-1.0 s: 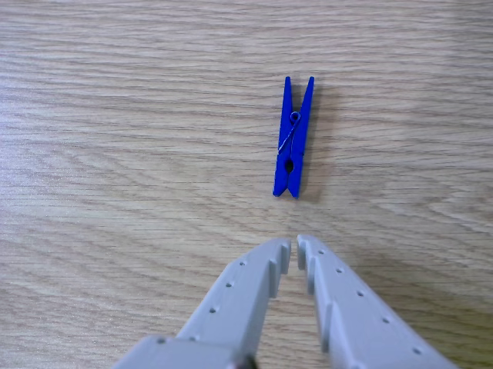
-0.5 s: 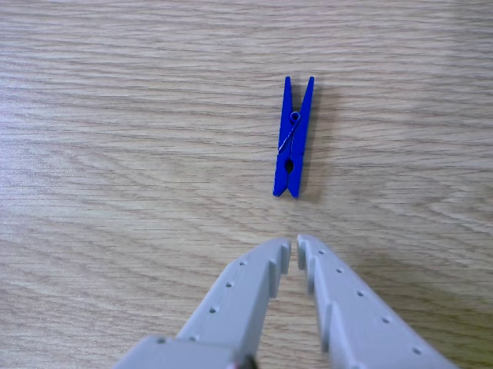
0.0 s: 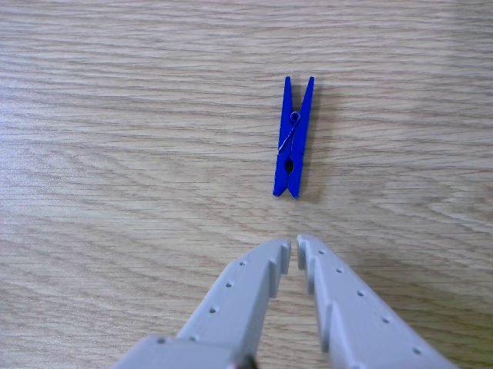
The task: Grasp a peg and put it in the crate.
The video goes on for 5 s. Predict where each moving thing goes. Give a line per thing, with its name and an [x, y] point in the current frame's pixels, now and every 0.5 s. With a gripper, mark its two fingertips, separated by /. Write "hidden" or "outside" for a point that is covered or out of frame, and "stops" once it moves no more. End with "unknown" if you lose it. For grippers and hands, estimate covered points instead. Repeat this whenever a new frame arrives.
blue clothes peg: [293, 138] [297, 83] [291, 132] [284, 187] [278, 229] [283, 237] [284, 240] [284, 239] hidden hidden hidden
gripper: [288, 240]/[300, 237] [288, 239]/[300, 236] [274, 240]/[301, 238] [242, 238]/[301, 239] [216, 235]/[301, 239] [251, 237]/[302, 238] [265, 237]/[302, 237] [264, 237]/[301, 236] [252, 236]/[301, 236] [232, 235]/[300, 235] [226, 235]/[300, 236]

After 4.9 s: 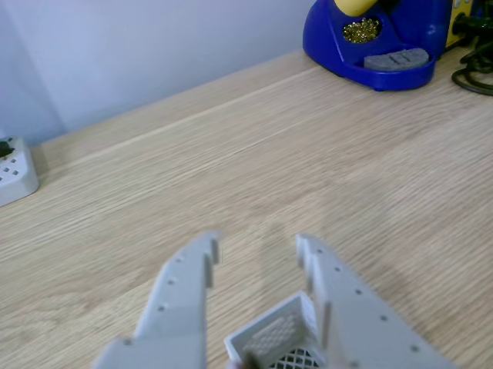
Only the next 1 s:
gripper: [216, 234]/[300, 235] [267, 238]/[300, 237] [288, 240]/[300, 237]

